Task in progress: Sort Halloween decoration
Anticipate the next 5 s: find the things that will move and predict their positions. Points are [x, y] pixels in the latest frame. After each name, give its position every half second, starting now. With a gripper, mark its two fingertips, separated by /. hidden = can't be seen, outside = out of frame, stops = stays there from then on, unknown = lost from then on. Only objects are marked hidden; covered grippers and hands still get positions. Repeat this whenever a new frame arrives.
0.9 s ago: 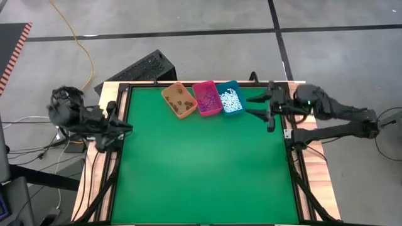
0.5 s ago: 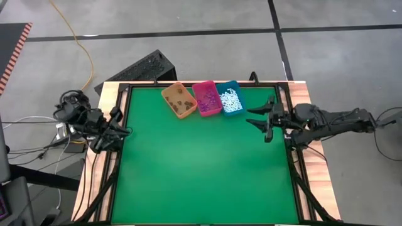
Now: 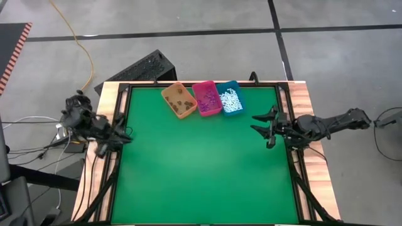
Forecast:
robot's left gripper: [130, 140]/[130, 141] [147, 151]/[146, 153] [150, 151]/[150, 152] stops
robot's right gripper: [249, 126]/[250, 117] [247, 134]/[248, 125] [248, 129]/[249, 122] [271, 149]/[265, 139] [285, 145]/[280, 134] [279, 144]/[274, 133] [263, 153]/[259, 142] [253, 162]/[248, 153] stops

